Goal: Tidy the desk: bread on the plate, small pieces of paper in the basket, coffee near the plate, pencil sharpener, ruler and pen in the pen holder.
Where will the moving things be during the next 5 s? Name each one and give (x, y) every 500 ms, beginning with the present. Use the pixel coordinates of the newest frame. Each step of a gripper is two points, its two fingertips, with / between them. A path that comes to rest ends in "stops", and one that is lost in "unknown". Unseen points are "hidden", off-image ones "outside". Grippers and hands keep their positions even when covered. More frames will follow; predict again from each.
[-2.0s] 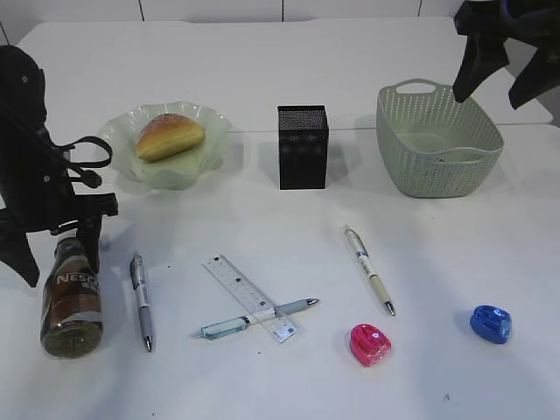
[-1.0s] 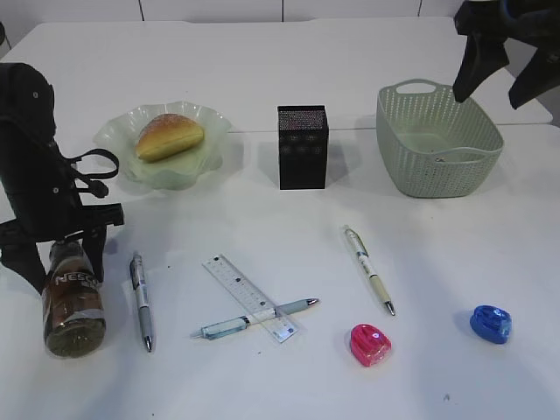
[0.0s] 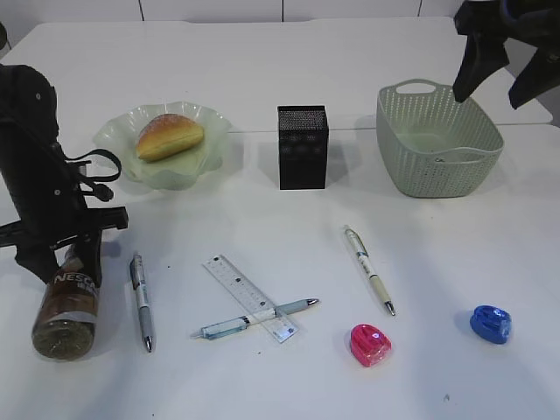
brown Nescafe coffee bottle: (68, 302) (65, 303) (62, 284) (54, 252) (45, 197) (45, 158) (53, 141) (55, 143) (65, 183) (82, 183) (98, 181)
robot's left gripper: (63, 290)/(91, 285) (63, 289)/(91, 285) (63, 273)/(91, 270) (51, 231)/(78, 230) (41, 161)/(69, 158) (29, 132)/(57, 132) (53, 113)/(80, 118) (28, 115)/(56, 117) (53, 169)/(78, 171) (69, 169)/(94, 171) (89, 166)/(113, 169)

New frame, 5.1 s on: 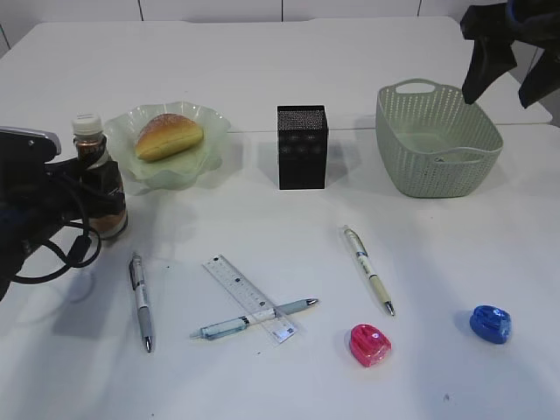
robot's left gripper: (90, 166)/(113, 168) (90, 165)/(113, 168) (90, 164)/(122, 169) (87, 156)/(122, 161) (69, 113)/(107, 119) (43, 79)/(85, 87) outside/(21, 100) outside outside outside outside
robot's right gripper: (471, 97)/(521, 101) (471, 97)/(521, 101) (471, 97)/(521, 101) (471, 97)/(521, 101) (471, 97)/(521, 101) (471, 97)/(521, 101) (459, 95)/(508, 102) (465, 139)/(516, 146) (514, 261)/outside (520, 280)/(552, 258) (502, 300)/(521, 269)

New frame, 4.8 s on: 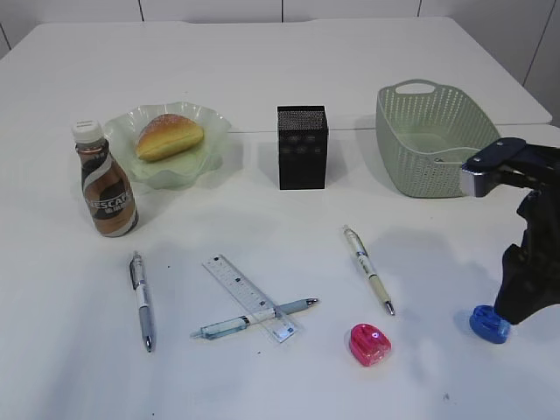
blue pencil sharpener: (490, 324) (490, 324) (490, 324) (490, 324) (490, 324) (490, 324) (490, 323) (490, 320) (489, 322) (483, 319) (460, 275)
robot's right gripper: (508, 315)/(527, 285) (491, 302)/(510, 272) (489, 307)/(509, 271) (488, 326)/(503, 291) (489, 342)/(501, 307) (488, 341)/(499, 305) (490, 350)/(500, 314) (491, 343)/(498, 317) (477, 340)/(492, 324) (462, 340)/(485, 334) (437, 282)/(461, 282)

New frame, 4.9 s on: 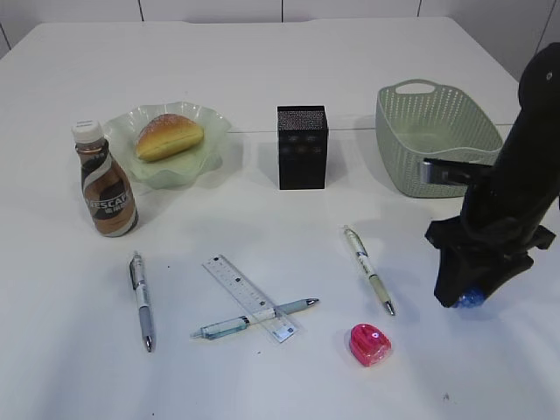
blue pencil sharpener: (467, 292) (421, 182) (374, 98) (335, 79) (310, 79) (310, 91) (311, 97) hidden hidden hidden hidden
robot's right gripper: (447, 304)/(472, 303) (402, 186)/(424, 189) (351, 90)/(369, 92) (320, 86)/(335, 81) (300, 86)/(317, 79) (305, 101)/(321, 94) (303, 107)/(320, 100) (301, 108)/(319, 100) (298, 104)/(319, 98) (293, 95)/(313, 89) (336, 156)/(357, 150)

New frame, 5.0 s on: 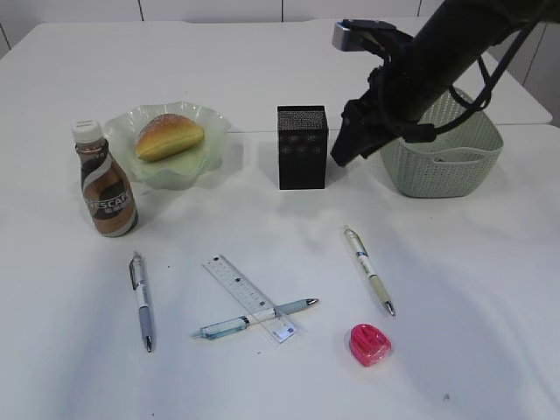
robot's right gripper: (343, 164)/(364, 158) (375, 173)/(403, 170) (392, 203)/(423, 198) (353, 268)/(382, 253) (359, 267)/(391, 250) (369, 290)/(402, 272) (367, 310)/(399, 292) (358, 328)/(389, 308) (353, 323)/(388, 304) (355, 339)/(390, 318) (350, 345)/(386, 326)

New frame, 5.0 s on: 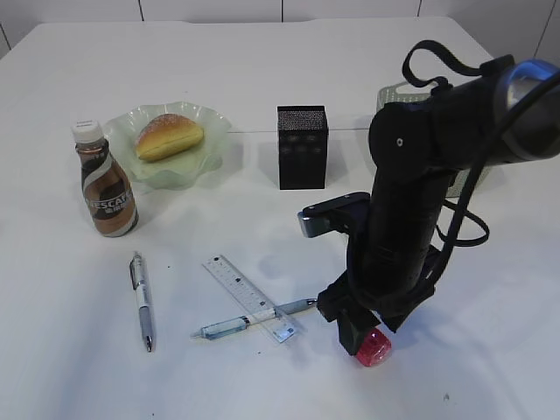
pink pencil sharpener: (370, 344) (370, 344) (370, 344) (370, 344) (370, 344) (372, 344) (374, 345) (371, 330) (347, 275) (315, 174) hidden
robot's right gripper: (349, 347)/(385, 328) (348, 350)/(384, 330) (351, 360)/(386, 340) (349, 358)/(384, 337) (350, 360)/(386, 339) (351, 363)/(386, 342) (357, 361)/(385, 344) (354, 343)/(377, 329) (335, 293)/(358, 280) (298, 179)/(320, 168) (281, 116)/(303, 106)

